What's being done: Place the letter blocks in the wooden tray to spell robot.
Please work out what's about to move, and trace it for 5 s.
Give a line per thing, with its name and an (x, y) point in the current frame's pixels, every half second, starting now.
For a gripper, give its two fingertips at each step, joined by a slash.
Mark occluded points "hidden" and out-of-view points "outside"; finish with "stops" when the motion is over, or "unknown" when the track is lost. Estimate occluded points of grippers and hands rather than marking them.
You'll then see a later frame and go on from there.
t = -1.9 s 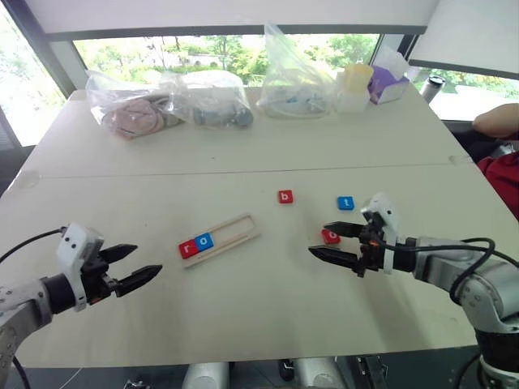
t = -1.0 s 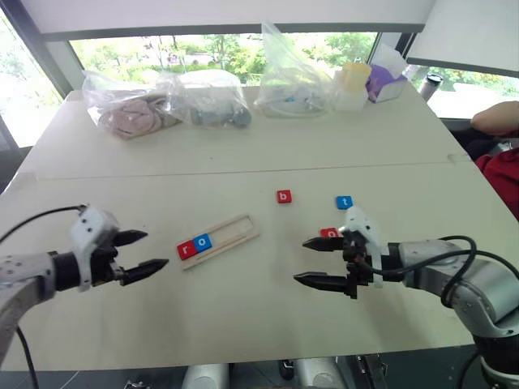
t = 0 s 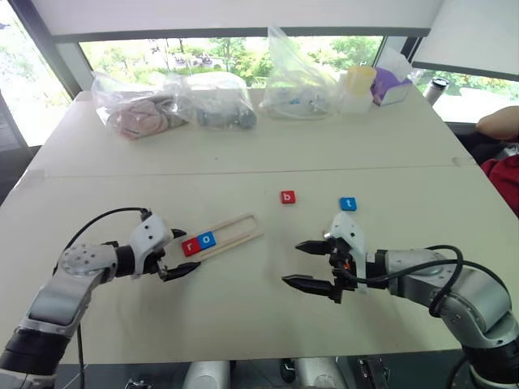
wooden tray: (222, 240) (234, 246) (245, 252) (243, 253) (238, 253) stops
red letter r block: (191, 247) (201, 248) (212, 248) (210, 251) (205, 254) stops
blue letter o block: (206, 240) (217, 244) (229, 248) (228, 250) (222, 251) stops
red letter b block: (288, 197) (289, 197) (289, 197) (284, 196) (277, 196) (277, 196) (318, 181) (350, 233) (355, 250) stops
red letter o block: (333, 237) (334, 237) (334, 237) (329, 236) (322, 234) hidden (325, 235) stops
blue letter t block: (348, 203) (349, 204) (349, 204) hidden hidden (336, 201) hidden (334, 200) stops
left gripper: (187, 233)/(201, 263) (201, 234)/(208, 265) (215, 236)/(215, 267) (210, 239)/(209, 273) (193, 231)/(196, 265) (179, 203)/(193, 234) (199, 198)/(214, 229) (215, 201)/(228, 231) (217, 208)/(227, 239) (222, 242)/(224, 285) (224, 256)/(228, 300)
right gripper: (294, 246)/(281, 278) (302, 244)/(287, 273) (309, 241)/(292, 268) (313, 218)/(292, 239) (301, 189)/(278, 203) (288, 193)/(271, 199) (325, 179)/(309, 184) (356, 230)/(339, 233) (379, 213)/(349, 218) (372, 234)/(361, 262) (358, 237)/(358, 268)

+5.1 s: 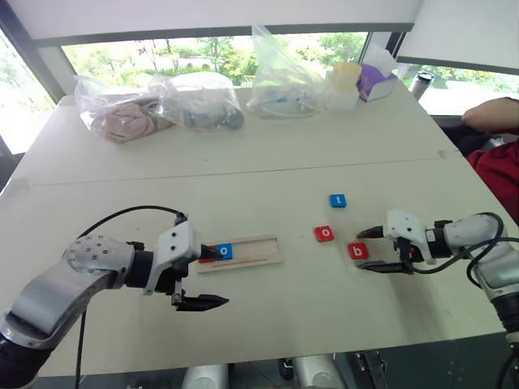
red letter b block: (358, 250) (309, 224) (251, 240) (236, 247) (238, 248) (239, 249) (238, 249) (237, 248) (233, 249) stops
left gripper: (224, 257)/(230, 301) (193, 247)/(200, 285) (175, 243)/(187, 277) (180, 249)/(193, 282) (182, 248)/(195, 281) (185, 244)/(199, 277) (187, 235)/(202, 267) (185, 236)/(200, 267) (181, 234)/(195, 266) (196, 228)/(209, 261) (214, 220)/(226, 255)
right gripper: (355, 236)/(356, 267) (313, 215)/(311, 234) (254, 230)/(252, 249) (238, 237)/(238, 257) (238, 235)/(240, 259) (246, 222)/(246, 256) (266, 203)/(259, 239) (256, 209)/(249, 246) (247, 209)/(241, 246) (269, 214)/(261, 242) (298, 220)/(285, 237)

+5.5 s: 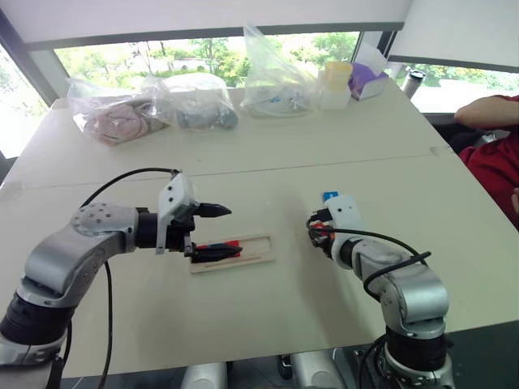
red letter o block: (318, 230) (308, 230) (296, 230) (295, 230) (290, 230) (259, 231) (252, 247) (249, 246) (252, 246) stops
left gripper: (232, 211)/(242, 249) (230, 214)/(239, 251) (229, 216)/(237, 253) (221, 222)/(228, 260) (211, 227)/(218, 265) (202, 245)/(207, 286) (206, 243)/(214, 285) (210, 235)/(222, 273) (216, 197)/(233, 233) (234, 177)/(252, 211) (236, 182)/(254, 216)
right gripper: (326, 226)/(310, 233) (325, 211)/(304, 222) (324, 194)/(297, 211) (307, 215)/(296, 243) (289, 221)/(281, 238) (256, 221)/(254, 242) (249, 236)/(249, 258) (243, 227)/(246, 261) (308, 168)/(285, 186) (344, 194)/(315, 204) (342, 199)/(324, 206)

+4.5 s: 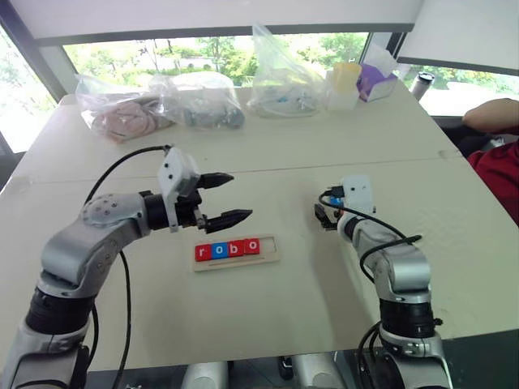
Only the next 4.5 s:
blue letter t block: (337, 201) (334, 201) (327, 232) (323, 238) (319, 237) (310, 234) (280, 232) (270, 246) (267, 241) (265, 241)
left gripper: (234, 177)/(252, 211) (236, 182)/(254, 216) (236, 190)/(253, 224) (231, 202)/(245, 238) (226, 237)/(232, 279) (219, 239)/(224, 280) (206, 238)/(211, 280) (210, 236)/(217, 277) stops
right gripper: (344, 194)/(315, 204) (342, 199)/(324, 206) (340, 223)/(321, 230) (354, 204)/(326, 215) (337, 214)/(331, 246) (312, 220)/(311, 249) (283, 222)/(283, 241) (271, 236)/(273, 255) (268, 227)/(270, 248) (264, 204)/(267, 238)

